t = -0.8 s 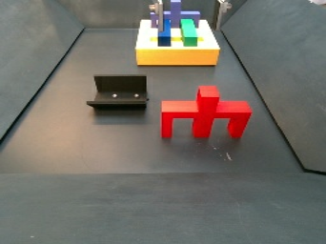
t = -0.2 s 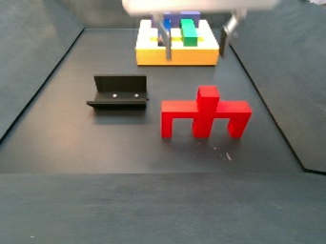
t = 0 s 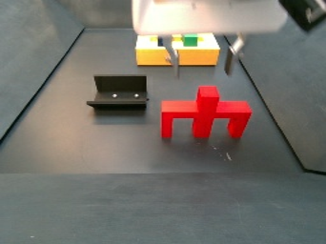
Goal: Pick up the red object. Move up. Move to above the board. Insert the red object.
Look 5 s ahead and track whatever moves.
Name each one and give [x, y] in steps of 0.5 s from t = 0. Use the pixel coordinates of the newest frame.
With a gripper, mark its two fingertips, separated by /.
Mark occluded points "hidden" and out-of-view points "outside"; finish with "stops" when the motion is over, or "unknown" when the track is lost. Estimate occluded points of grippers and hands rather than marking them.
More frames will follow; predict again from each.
red three-legged block: [205, 112] [205, 112] [205, 112] [205, 111] [205, 111] [205, 111] [203, 110] [205, 113] [219, 59] [232, 5] hidden
gripper: [176, 74]/[225, 72] [183, 97]/[229, 95] [185, 105]/[232, 103] [183, 102]/[229, 101] [195, 100]/[216, 99] [193, 100]/[215, 100] [192, 99]/[213, 99] [193, 102]/[215, 102] [196, 68]/[221, 68] outside outside

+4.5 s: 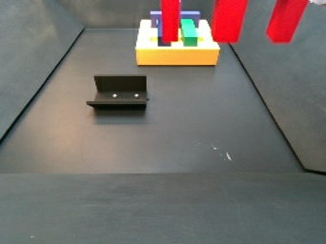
red three-legged block: [232, 5] hidden hidden hidden hidden hidden hidden [175, 5] [176, 8] [177, 12] [177, 18]
gripper: outside outside outside outside outside outside outside outside outside outside [169, 7]/[183, 6]

